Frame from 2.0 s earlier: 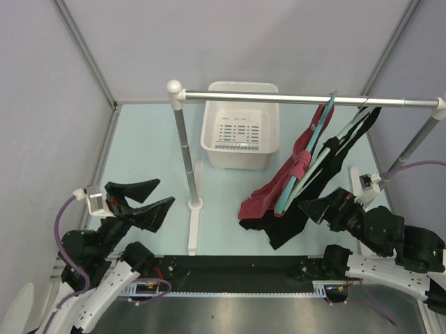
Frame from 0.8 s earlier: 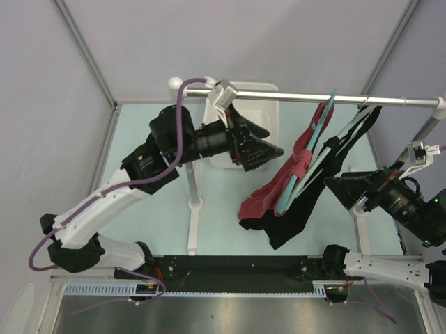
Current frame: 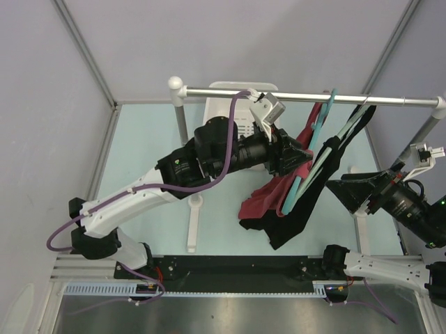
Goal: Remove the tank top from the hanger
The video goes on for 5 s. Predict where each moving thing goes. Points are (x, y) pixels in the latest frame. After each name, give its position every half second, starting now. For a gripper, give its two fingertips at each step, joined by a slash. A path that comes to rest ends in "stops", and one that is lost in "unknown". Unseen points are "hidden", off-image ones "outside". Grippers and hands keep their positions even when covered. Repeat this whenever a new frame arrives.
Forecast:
red tank top: (284, 173) (286, 173) (285, 173) (285, 173) (288, 172) (291, 167) (296, 154) (276, 164) (251, 193) (241, 198) (234, 202)
teal hanger: (308, 154) (313, 154) (309, 154) (307, 154) (308, 154) (317, 143) (312, 137) (277, 145) (240, 179) (225, 183) (216, 185)
black tank top: (306, 191) (305, 191) (306, 191) (307, 191) (307, 191) (311, 185) (314, 183) (312, 187) (311, 188) stops
robot's left gripper: (303, 146)/(313, 157) (302, 148)/(322, 165) (313, 155)/(325, 164) (311, 153)/(324, 163) (308, 153)/(316, 159) (315, 157)/(315, 157) (307, 155)/(307, 155) (264, 173)/(264, 174) (228, 204)/(228, 204) (213, 199)/(213, 199) (207, 207)/(207, 207)
robot's right gripper: (327, 181)/(341, 175) (327, 182)/(341, 176) (332, 183)/(345, 177) (334, 183)/(346, 178) (334, 184)/(346, 179) (334, 185)/(345, 179) (332, 185)/(344, 179) (324, 196)/(335, 183) (268, 204)/(274, 182) (222, 210)/(239, 183) (227, 176)/(246, 161)

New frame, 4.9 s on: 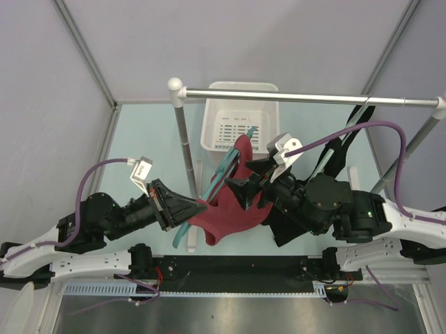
red tank top: (233, 201) (236, 204) (238, 213) (244, 224) (245, 230) (243, 233) (242, 233) (232, 229) (228, 221) (233, 222) (236, 234)
teal hanger: (215, 184) (222, 189) (222, 204) (237, 218) (237, 227) (236, 229) (234, 228) (231, 213) (239, 190) (254, 186) (253, 206)
pale green hanger: (332, 154) (333, 154) (330, 152) (330, 147) (331, 148) (330, 151) (331, 149) (331, 147) (331, 151) (341, 156) (353, 155)
robot's left gripper: (207, 205)/(207, 205) (212, 212)/(212, 212) (217, 217)/(217, 218) (194, 212)/(194, 225) (231, 230)/(231, 249) (219, 235)/(210, 261) (229, 241)/(227, 250) (200, 231)/(200, 231) (187, 227)/(187, 227) (186, 215)/(186, 215) (231, 194)/(231, 194)
robot's right gripper: (226, 179)/(245, 163) (220, 180)/(235, 167) (229, 172)/(229, 172) (245, 177)/(247, 175) (240, 185)/(241, 182) (239, 186)/(241, 183) (236, 188)/(238, 185) (238, 176)/(240, 174) (258, 153)/(261, 151) (288, 148)/(291, 147) (255, 168)/(257, 166)

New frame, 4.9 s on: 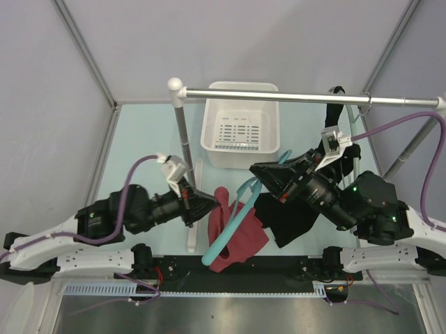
red tank top: (236, 234) (236, 236) (236, 238) (236, 236) (242, 192) (250, 135) (252, 127) (252, 131) stops
teal hanger: (244, 207) (284, 202) (302, 202) (310, 205) (316, 207) (317, 210) (307, 213) (298, 215) (247, 212) (229, 205) (226, 197)
pale green hanger: (353, 154) (352, 159) (342, 157) (333, 155) (332, 155) (331, 155) (330, 152) stops
robot's left gripper: (221, 201)/(221, 201) (231, 219)/(234, 222) (224, 233)/(245, 244) (237, 236)/(240, 237) (250, 199)/(251, 199) (243, 130)/(244, 130) (240, 119)/(265, 126) (224, 160)/(243, 172) (185, 169)/(187, 193) (200, 191)/(204, 212) (207, 198)/(213, 210)
robot's right gripper: (254, 165)/(256, 163) (292, 158)/(293, 157) (297, 158)/(298, 157) (312, 159)/(313, 158) (315, 160)/(315, 158) (317, 159)/(318, 158) (301, 164)/(302, 162) (296, 169)/(297, 168) (250, 173)/(252, 171) (236, 169)/(239, 167) (235, 164)/(238, 162)

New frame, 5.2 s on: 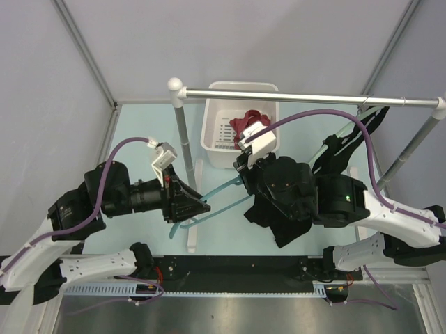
teal hanger: (226, 195) (228, 178) (240, 157) (274, 142) (297, 135) (309, 137) (311, 137) (308, 138) (305, 136) (310, 138) (322, 136)
black tank top: (310, 189) (310, 189) (309, 190) (309, 190) (309, 190) (310, 189) (310, 189) (311, 189) (312, 188) (315, 182) (328, 186)
pale green hanger: (331, 149) (331, 149) (330, 150) (330, 150) (330, 150) (330, 147) (328, 145) (328, 145) (332, 144) (346, 152) (373, 164)
robot's left gripper: (208, 200)/(212, 206) (206, 190)/(206, 191) (214, 177)/(215, 178) (251, 160)/(252, 161) (276, 153)/(277, 154) (288, 154)/(289, 155) (290, 154)/(291, 155) (288, 156)/(289, 157) (286, 155)/(287, 156) (291, 155)/(292, 156) (306, 155)/(307, 156)
robot's right gripper: (235, 163)/(238, 161) (234, 172)/(258, 154) (350, 158)/(351, 143) (349, 153)/(355, 149) (347, 149)/(354, 149) (346, 142)/(354, 145) (343, 130)/(353, 137) (333, 129)/(345, 138) (328, 113)/(333, 119) (334, 123)/(335, 124) (355, 137)/(356, 137)

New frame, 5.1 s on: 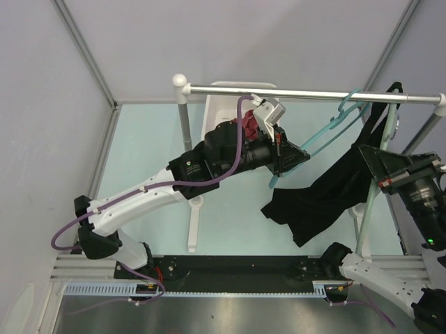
teal hanger: (325, 136) (333, 136) (339, 137) (333, 145) (335, 147) (339, 145) (343, 149) (336, 144) (332, 141) (336, 149) (338, 141)
black tank top: (332, 186) (342, 201) (344, 206) (343, 217) (322, 225) (286, 212) (281, 213) (282, 218) stops
pale green hanger: (380, 167) (396, 195) (401, 204) (400, 216) (360, 225) (305, 202) (298, 201) (300, 209) (304, 218) (306, 224) (303, 220)
robot's left gripper: (308, 154)/(309, 155) (315, 154)/(316, 155) (312, 155)/(323, 162) (299, 162)/(315, 178) (255, 179)/(265, 199) (185, 186)/(191, 207) (230, 177)/(248, 194) (252, 162)/(264, 174) (243, 160)/(243, 160) (240, 163)/(240, 163) (232, 162)/(232, 162)
robot's right gripper: (362, 145)/(363, 146) (372, 188)/(371, 188) (385, 224)/(384, 223) (402, 260)/(401, 258) (375, 292)/(374, 289) (296, 225)/(296, 224) (297, 229)/(297, 228) (299, 239)/(299, 238) (304, 253)/(303, 252) (308, 258)/(307, 256) (303, 247)/(302, 246)

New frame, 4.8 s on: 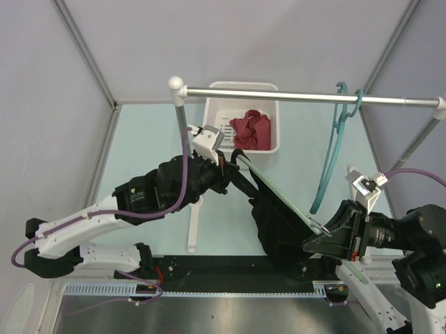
teal hanger: (337, 141) (341, 140) (348, 140) (349, 138) (345, 138) (341, 137) (341, 133) (341, 127) (345, 130) (354, 135) (356, 138)
black tank top: (280, 219) (280, 220) (280, 220) (279, 221) (279, 218) (281, 220) (285, 224) (287, 224) (286, 227) (287, 234) (289, 238)
pale green hanger: (302, 219) (303, 220) (303, 221) (298, 219) (301, 210) (309, 198) (311, 186) (312, 181) (309, 182) (306, 192) (305, 210)
robot's left gripper: (237, 165)/(237, 165) (232, 161)/(232, 161) (234, 162)/(234, 162) (229, 162)/(229, 162) (225, 164)/(225, 164) (225, 161)/(229, 163) (229, 171)/(240, 191) (280, 199)/(294, 226) (278, 190)/(294, 220) (255, 172)/(265, 211) (285, 175)/(287, 215)
robot's right gripper: (304, 247)/(303, 246) (305, 253)/(305, 251) (307, 254)/(306, 253) (308, 257)/(307, 255) (313, 256)/(313, 254) (301, 225)/(301, 224) (290, 184)/(290, 184) (301, 160)/(301, 161) (290, 161)/(291, 161) (288, 204)/(288, 204) (296, 235)/(296, 234)

